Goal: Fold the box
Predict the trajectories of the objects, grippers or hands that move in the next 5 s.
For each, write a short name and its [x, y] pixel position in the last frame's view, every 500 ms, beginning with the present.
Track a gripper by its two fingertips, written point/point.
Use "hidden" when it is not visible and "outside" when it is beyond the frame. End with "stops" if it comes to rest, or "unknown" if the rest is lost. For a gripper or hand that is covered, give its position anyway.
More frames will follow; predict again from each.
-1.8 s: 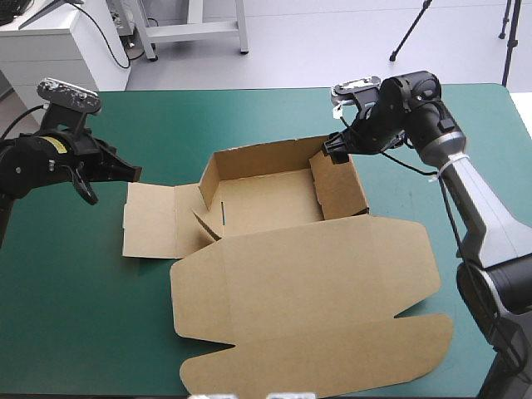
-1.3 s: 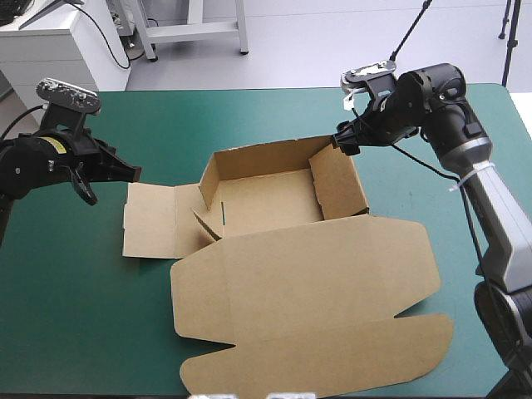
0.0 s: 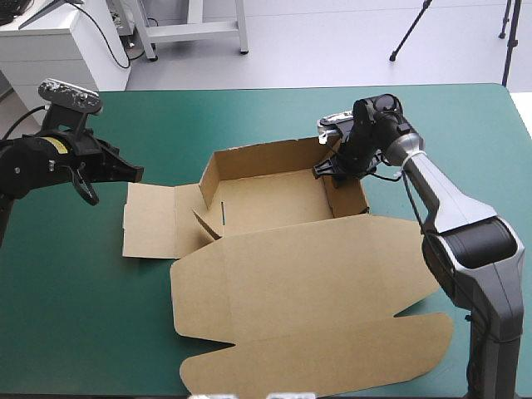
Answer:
brown cardboard box: [294, 262] [301, 269] [309, 253] [325, 232] [342, 211] [341, 207] [338, 207] [331, 204] [322, 199] [314, 194] [316, 189]
left gripper: [91, 148]/[119, 157] [93, 148]/[121, 156] [93, 148]/[121, 156] [79, 150]/[107, 158] [66, 152]/[92, 160] [64, 163]/[88, 171] [64, 175]/[85, 183] [85, 173]/[102, 181] [117, 164]/[129, 172] [149, 154]/[156, 163] [169, 146]/[176, 156]
right gripper: [338, 184]/[357, 179] [343, 183]/[353, 179] [357, 159]/[367, 156] [396, 141]/[406, 138] [434, 123]/[446, 121] [442, 122]/[454, 119] [445, 123]/[456, 121] [441, 121]/[453, 119] [434, 117]/[446, 114] [427, 113]/[439, 110] [419, 110]/[431, 108]

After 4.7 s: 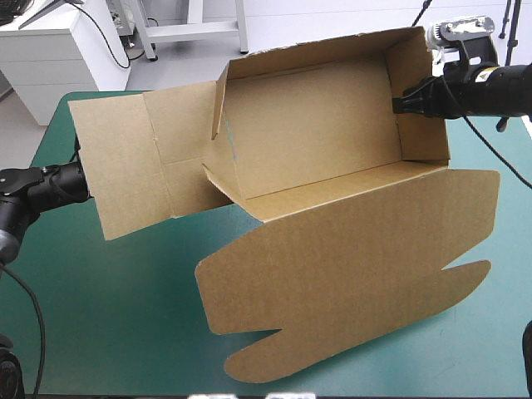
brown cardboard box: [311, 193] [319, 187] [327, 181] [329, 179] [323, 177] [316, 174] [309, 173] [294, 178] [285, 185] [281, 193] [280, 214]
left gripper: [160, 150]/[165, 160] [174, 143]/[182, 154] [188, 136]/[198, 149] [198, 130]/[210, 144] [203, 131]/[216, 146] [208, 127]/[224, 142] [211, 122]/[234, 131] [201, 126]/[225, 132] [195, 132]/[213, 136] [195, 135]/[205, 137] [193, 150]/[202, 151]
right gripper: [425, 111]/[436, 109] [416, 110]/[427, 107] [407, 108]/[418, 105] [399, 108]/[410, 106] [390, 110]/[401, 108] [386, 109]/[398, 107] [384, 108]/[396, 106] [372, 113]/[383, 112] [363, 120]/[374, 119] [360, 127]/[371, 126] [357, 143]/[367, 142]

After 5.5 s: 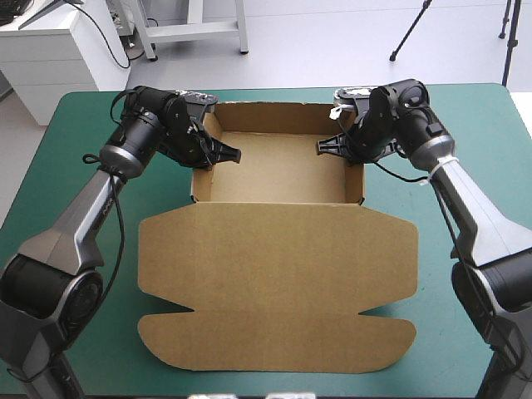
brown cardboard box: [278, 241] [277, 259] [280, 264] stops
left gripper: [199, 167]/[208, 168] [205, 183]/[214, 184] [208, 189]/[223, 191] [202, 188]/[231, 194] [186, 171]/[220, 178] [159, 146]/[191, 152] [119, 149]/[151, 156] [86, 182]/[122, 189] [63, 262]/[106, 270] [55, 298]/[101, 305] [55, 299]/[101, 307]
right gripper: [350, 164]/[360, 163] [344, 182]/[353, 180] [340, 188]/[356, 186] [330, 188]/[361, 184] [329, 172]/[364, 167] [335, 150]/[369, 145] [341, 145]/[375, 140] [340, 145]/[374, 140] [332, 157]/[366, 152] [329, 175]/[361, 169] [337, 180]/[355, 176]

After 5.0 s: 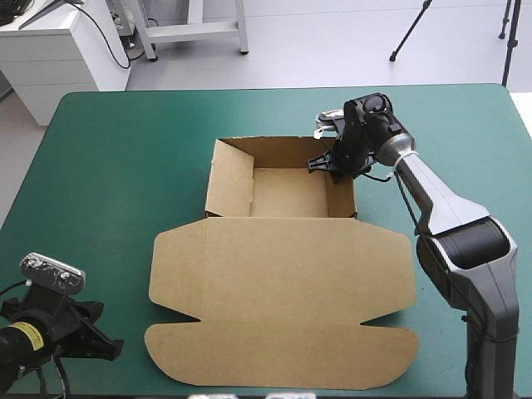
brown cardboard box: [282, 265] [311, 264] [392, 224] [442, 213] [454, 215] [457, 214] stops
left gripper: [55, 299]/[101, 307] [61, 299]/[106, 306] [61, 298]/[106, 305] [62, 295]/[108, 302] [63, 293]/[109, 300] [63, 292]/[109, 300] [64, 291]/[109, 299] [64, 290]/[110, 297] [65, 285]/[111, 293] [67, 283]/[113, 292] [70, 285]/[116, 296]
right gripper: [336, 181]/[355, 177] [349, 164]/[359, 161] [459, 138]/[468, 137] [526, 141]/[530, 143] [530, 149]/[530, 152] [530, 136]/[530, 139] [530, 118]/[530, 121] [522, 107]/[528, 110] [485, 122]/[509, 122] [460, 162]/[497, 158] [453, 242]/[496, 235]

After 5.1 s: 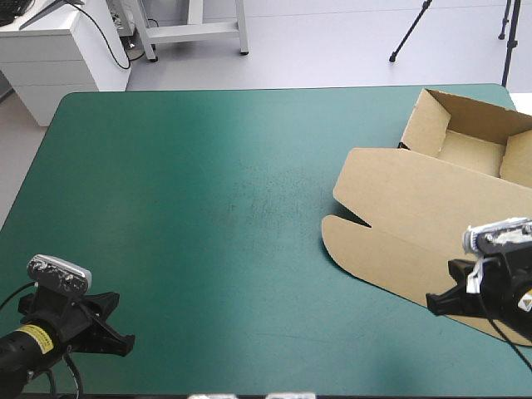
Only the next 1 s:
left gripper: [72, 286]/[117, 297] [74, 302]/[120, 314] [77, 311]/[122, 325]
right gripper: [451, 265]/[496, 257] [440, 304]/[485, 294] [433, 332]/[479, 322]

